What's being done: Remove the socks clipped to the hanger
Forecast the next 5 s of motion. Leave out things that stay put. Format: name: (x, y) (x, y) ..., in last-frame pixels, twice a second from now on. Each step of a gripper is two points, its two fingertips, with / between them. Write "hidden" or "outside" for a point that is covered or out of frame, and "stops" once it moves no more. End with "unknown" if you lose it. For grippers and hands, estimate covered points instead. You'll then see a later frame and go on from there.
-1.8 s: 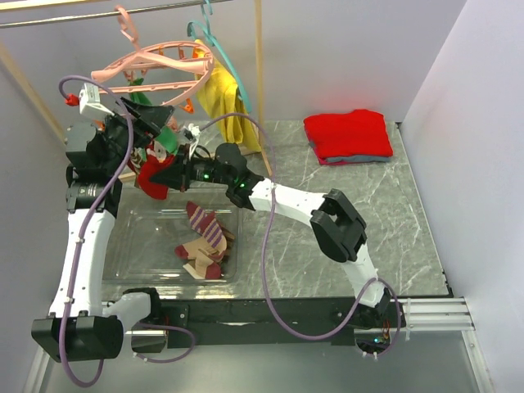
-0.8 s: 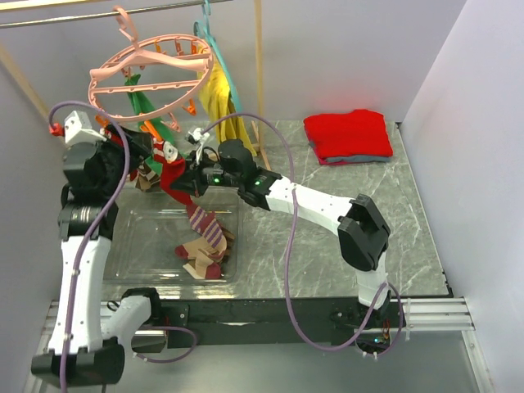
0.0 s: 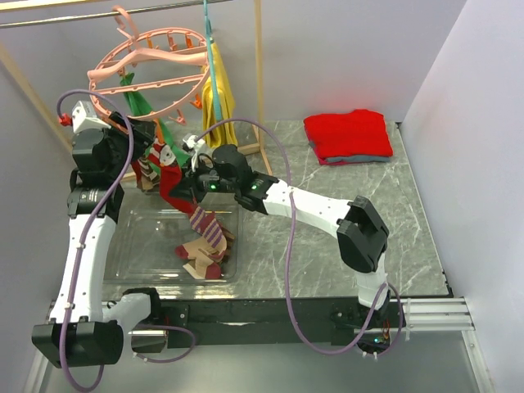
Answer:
red Santa sock: (173, 178) (173, 178) (174, 178) (177, 184) (189, 206) (195, 234) (180, 251) (168, 255) stops
brown striped sock: (147, 172) (149, 172) (148, 172) (147, 172) (147, 172) (146, 171) (147, 169) (147, 168) (150, 169) (159, 173) (166, 178)
robot's left gripper: (140, 135)/(153, 123) (146, 136)/(158, 125) (150, 139)/(163, 127) (153, 130)/(157, 127) (152, 129)/(155, 127) (152, 127)/(155, 124) (155, 118)/(158, 115) (158, 118)/(161, 115) (158, 117)/(161, 114) (159, 119)/(162, 116) (161, 125)/(174, 109)
robot's right gripper: (169, 194)/(169, 194) (170, 194)/(170, 194) (170, 194)/(170, 194) (175, 198)/(175, 198) (188, 212)/(188, 212) (186, 236)/(188, 232) (184, 233)/(201, 211) (142, 199)/(161, 177) (137, 178)/(145, 170) (152, 179)/(152, 179) (158, 187)/(158, 187)

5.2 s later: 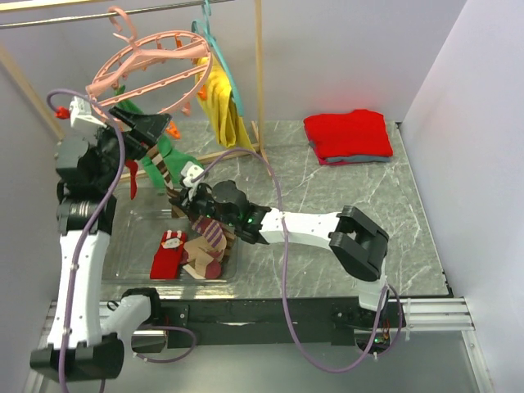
brown striped sock: (169, 181) (173, 187) (174, 187) (176, 189) (185, 202) (204, 222) (208, 235) (206, 241) stops
red Santa sock: (132, 170) (141, 166) stops
robot's left gripper: (153, 128)/(168, 115) (130, 142)/(150, 127) (134, 146)/(150, 131) (140, 136)/(149, 127) (142, 129)/(144, 127) (142, 127)/(144, 125) (152, 121)/(153, 120) (154, 120)/(155, 118) stops
robot's right gripper: (169, 199)/(169, 199) (174, 196)/(174, 196) (176, 196)/(176, 196) (176, 197)/(176, 197) (180, 203)/(180, 203) (195, 213)/(195, 213) (197, 219)/(198, 218) (190, 231)/(206, 208) (174, 210)/(191, 185) (140, 191)/(158, 167) (131, 176)/(143, 163)

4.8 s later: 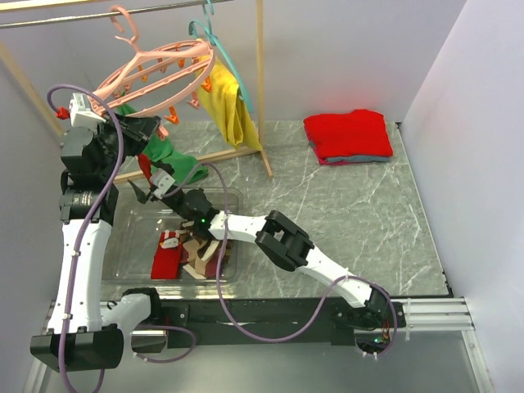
red Santa sock: (144, 162) (147, 167) (151, 174) (151, 187) (150, 192) (165, 190) (165, 188) (165, 189) (174, 201) (192, 224) (167, 244)
robot's left gripper: (156, 120)/(157, 118) (157, 120)/(158, 118) (155, 129)/(169, 113) (128, 135)/(149, 122) (94, 161)/(118, 142) (117, 160)/(136, 139) (121, 150)/(136, 128) (125, 142)/(135, 127) (128, 131)/(130, 127) (128, 130)/(130, 126) (113, 141)/(132, 117)
robot's right gripper: (128, 180)/(144, 161) (139, 173)/(139, 173) (149, 177)/(149, 177) (146, 206)/(146, 206) (150, 221)/(150, 221) (169, 211)/(169, 211) (170, 210)/(170, 210) (170, 210)/(170, 210) (171, 212)/(171, 212) (183, 222)/(183, 222) (156, 242)/(156, 242)

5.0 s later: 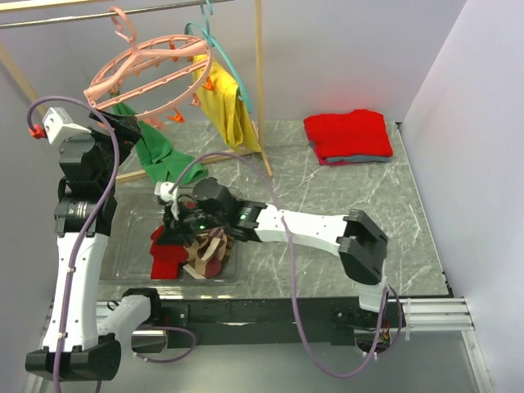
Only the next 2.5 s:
red Santa sock: (167, 244) (155, 260) (130, 257) stops
robot's left gripper: (113, 141)/(132, 117) (86, 141)/(109, 117) (137, 121)/(161, 108) (222, 130)/(243, 130) (225, 223)/(238, 230) (222, 243)/(227, 250)
robot's right gripper: (156, 242)/(156, 242) (147, 260)/(155, 242) (162, 253)/(176, 230) (228, 235)/(248, 219) (285, 238)/(302, 238) (304, 226)/(311, 231)

